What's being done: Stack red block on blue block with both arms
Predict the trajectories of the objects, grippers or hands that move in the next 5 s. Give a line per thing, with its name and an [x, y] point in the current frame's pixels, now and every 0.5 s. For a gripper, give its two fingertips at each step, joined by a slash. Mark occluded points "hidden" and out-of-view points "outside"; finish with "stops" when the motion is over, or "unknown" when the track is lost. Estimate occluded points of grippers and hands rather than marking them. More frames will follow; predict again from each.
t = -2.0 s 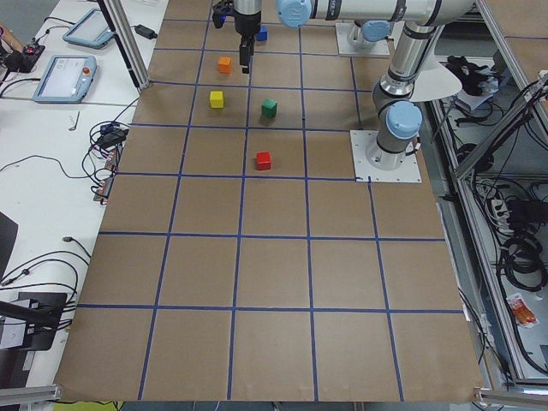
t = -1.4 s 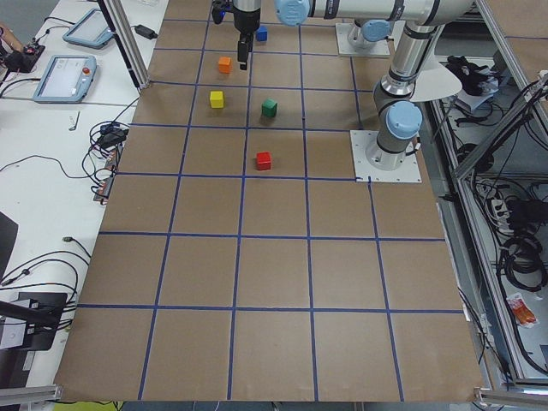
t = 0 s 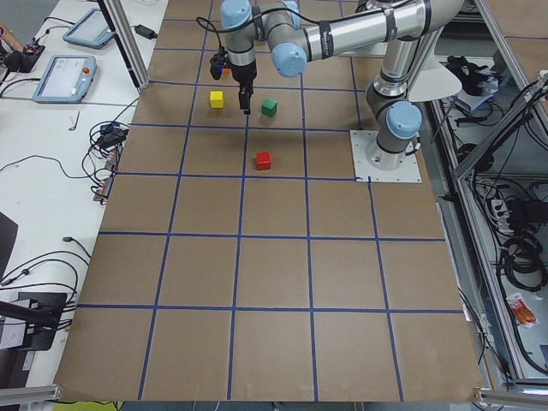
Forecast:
red block: [263, 161] [263, 161] [263, 161] [258, 150] [251, 136] [247, 114] [245, 83] [253, 79] stops
robot's left gripper: [248, 115]/[251, 96] [253, 153]/[254, 135] [260, 165]/[262, 147] [263, 166]/[264, 152] [258, 157]/[260, 146] [241, 112]/[245, 103] [246, 87]/[249, 78] [254, 85]/[257, 77] [257, 87]/[259, 76] [244, 85]/[247, 70] [249, 79]/[253, 63]

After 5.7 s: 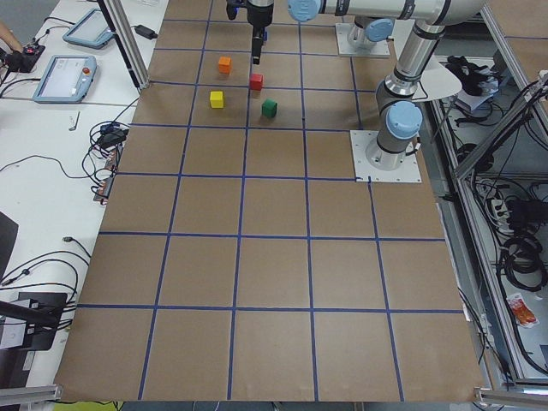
red block: [256, 81] [256, 81] [256, 81] [256, 81] [256, 81] [256, 81] [255, 81] [254, 70] [253, 47] [252, 24] hidden
robot's right gripper: [257, 20]/[258, 8] [250, 44]/[251, 32] [249, 67]/[250, 55] [254, 80]/[256, 69] [260, 84]/[262, 73] [262, 88]/[264, 78] [261, 88]/[262, 81] [257, 82]/[258, 76] [252, 58]/[254, 51] [257, 27]/[258, 21] [265, 21]/[264, 15]

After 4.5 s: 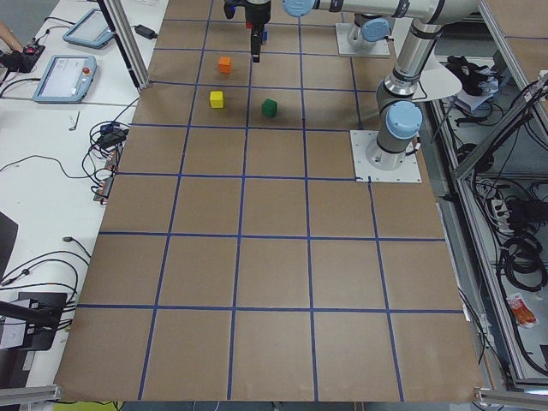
robot's right gripper: [258, 26]/[258, 20] [266, 20]/[265, 15] [267, 23]/[265, 17] [267, 25]/[265, 20] [267, 26]/[265, 21] [267, 28]/[265, 22] [267, 28]/[265, 21] [265, 23]/[263, 14] [262, 2]/outside outside outside

